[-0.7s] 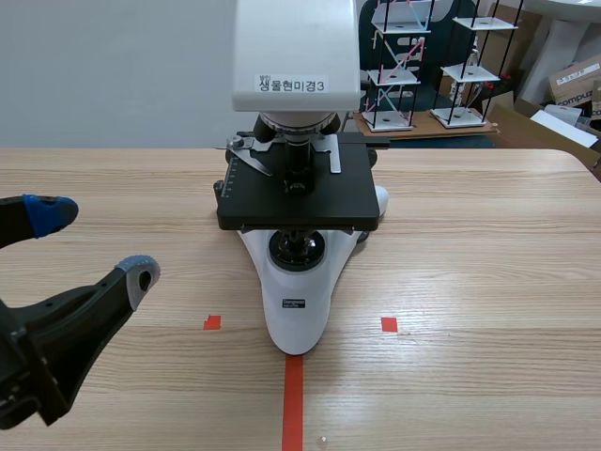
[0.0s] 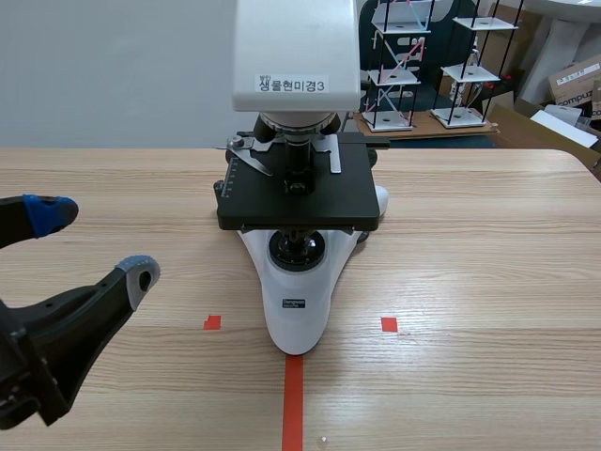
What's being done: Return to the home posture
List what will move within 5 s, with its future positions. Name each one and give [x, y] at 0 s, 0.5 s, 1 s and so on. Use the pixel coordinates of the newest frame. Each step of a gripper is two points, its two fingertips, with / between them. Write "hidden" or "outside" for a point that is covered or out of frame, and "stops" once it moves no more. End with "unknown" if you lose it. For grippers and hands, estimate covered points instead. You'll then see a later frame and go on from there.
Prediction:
right gripper: outside outside outside [486, 234]/[575, 183] [476, 251]/[565, 191] [471, 268]/[558, 198] [469, 273]/[554, 200] stops

